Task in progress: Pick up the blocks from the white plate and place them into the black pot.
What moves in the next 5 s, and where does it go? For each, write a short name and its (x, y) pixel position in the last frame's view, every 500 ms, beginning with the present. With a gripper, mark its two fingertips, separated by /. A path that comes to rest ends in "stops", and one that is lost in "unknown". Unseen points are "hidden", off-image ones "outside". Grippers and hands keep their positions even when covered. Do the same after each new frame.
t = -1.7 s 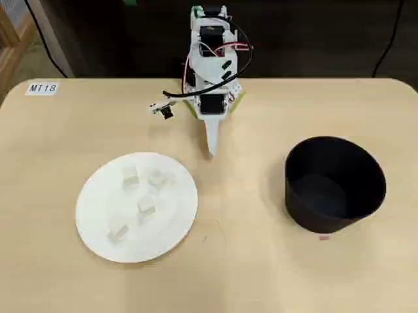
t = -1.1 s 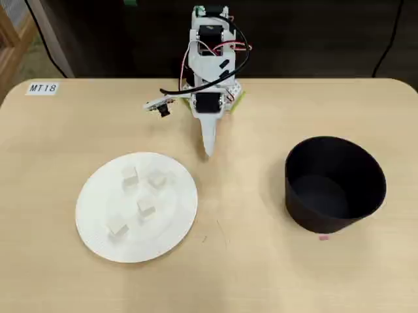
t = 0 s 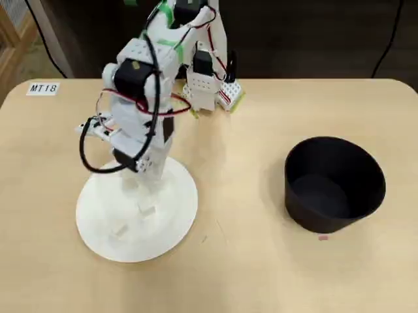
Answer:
white cube: (118, 229) (118, 229) (118, 229) (177, 205) (250, 174) (323, 144) (339, 157) (340, 178) (337, 188) (334, 199) (334, 199)
gripper: (150, 184)/(150, 184) (138, 192)/(116, 213) (130, 203)/(104, 227) (130, 216)/(118, 227) (100, 225)/(91, 233) (307, 151)/(318, 154) (342, 157)/(354, 161) (334, 165)/(374, 180) (291, 167)/(291, 167) (158, 152)/(158, 152) (148, 158)/(148, 158)

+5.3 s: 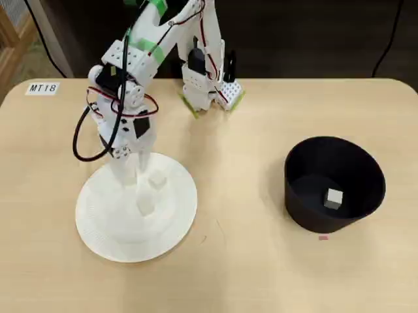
white cube: (334, 199) (334, 199) (334, 199) (334, 199) (334, 199) (334, 199) (332, 208) (331, 211) stops
white cube: (130, 177) (130, 177) (130, 178) (140, 188) (198, 191) (312, 165) (333, 186) (332, 193) stops
gripper: (141, 166)/(124, 176) (144, 161)/(119, 177) (139, 171)/(127, 177) (117, 190)/(107, 194) (241, 186)/(247, 189) (333, 165)/(346, 164) (320, 176)/(354, 176) (223, 189)/(223, 189) (158, 164)/(158, 164) (164, 148)/(143, 170) (162, 152)/(142, 179)

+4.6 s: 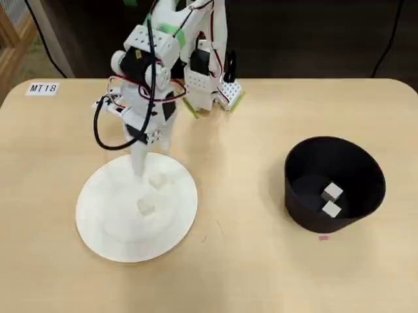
white cube: (330, 211) (330, 211) (330, 211) (330, 211) (330, 211) (330, 211) (330, 211) (330, 211) (329, 213) (325, 215) (323, 217)
white cube: (332, 193) (332, 193) (332, 193) (332, 193) (332, 193) (332, 193) (332, 193) (332, 193) (333, 191) (333, 187) (334, 185)
white cube: (157, 181) (158, 180) (159, 179) (162, 179) (178, 182) (193, 185) (308, 165) (341, 171) (341, 184) (338, 196) (335, 205)
gripper: (163, 148)/(141, 173) (163, 151)/(145, 177) (167, 152)/(152, 177) (163, 165)/(157, 173) (135, 183)/(127, 189) (197, 180)/(194, 183) (318, 167)/(328, 167) (335, 164)/(346, 163) (332, 167)/(356, 166) (244, 196)/(244, 196) (166, 187)/(166, 187)

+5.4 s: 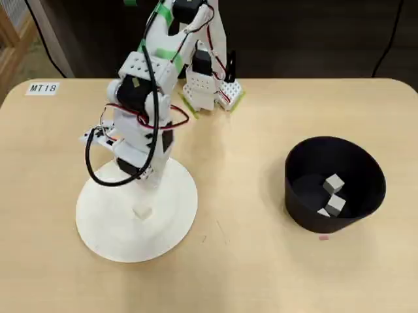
white cube: (323, 217) (323, 217) (323, 217) (323, 217) (323, 217) (323, 217) (323, 217) (323, 217) (316, 214) (309, 211) (309, 211)
white cube: (142, 211) (142, 211) (143, 210) (144, 208) (143, 199) (218, 181) (344, 158) (349, 185) (345, 195) (338, 195) (338, 195)
gripper: (153, 187)/(153, 187) (151, 184)/(126, 212) (149, 195)/(128, 220) (147, 204)/(139, 211) (130, 203)/(123, 211) (224, 179)/(226, 182) (342, 166)/(353, 165) (340, 172)/(351, 171) (338, 173)/(370, 172) (299, 175)/(299, 175) (218, 139)/(218, 139)

